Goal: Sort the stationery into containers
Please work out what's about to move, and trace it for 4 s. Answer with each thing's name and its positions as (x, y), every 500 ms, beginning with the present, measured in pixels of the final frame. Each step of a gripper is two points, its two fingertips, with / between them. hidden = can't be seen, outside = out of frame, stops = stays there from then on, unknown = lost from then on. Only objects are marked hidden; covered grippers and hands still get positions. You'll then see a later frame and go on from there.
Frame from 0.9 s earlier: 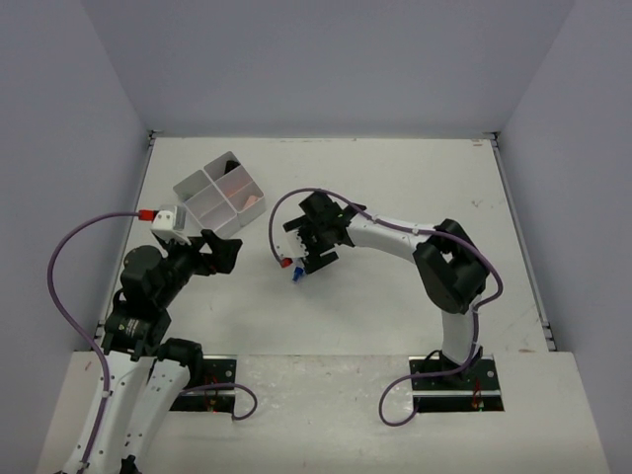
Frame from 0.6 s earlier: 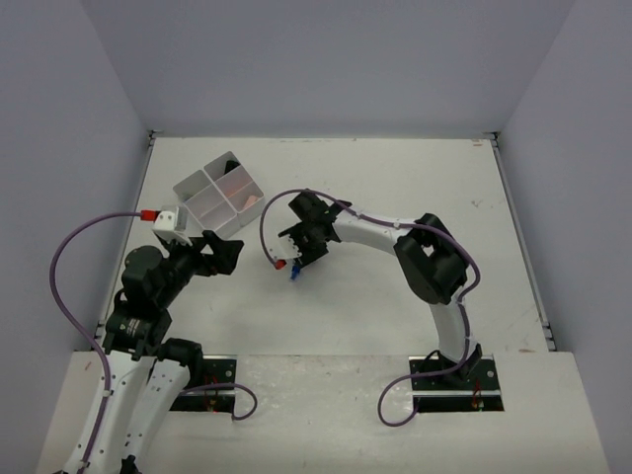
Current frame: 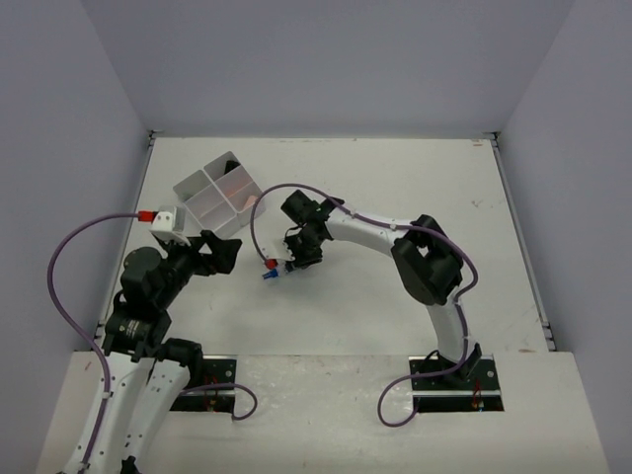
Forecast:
small clear bottle with blue cap: (281, 270) (293, 251) (303, 243) hidden hidden hidden hidden hidden (213, 217)
robot's left gripper: (207, 237)/(239, 240) (254, 236)/(270, 245) (305, 228)/(310, 236) (289, 201)/(296, 204) (203, 188)/(213, 184) (203, 197)/(212, 193) (200, 206)/(219, 197) (186, 183)/(221, 166) (141, 239)/(182, 226)
robot's right gripper: (303, 267)/(299, 258) (307, 263)/(309, 251) (310, 260)/(314, 248) (312, 259)/(331, 227) (355, 252)/(386, 235) (356, 249)/(387, 233) (354, 250)/(385, 232) (368, 233)/(404, 224) (448, 234)/(487, 234)

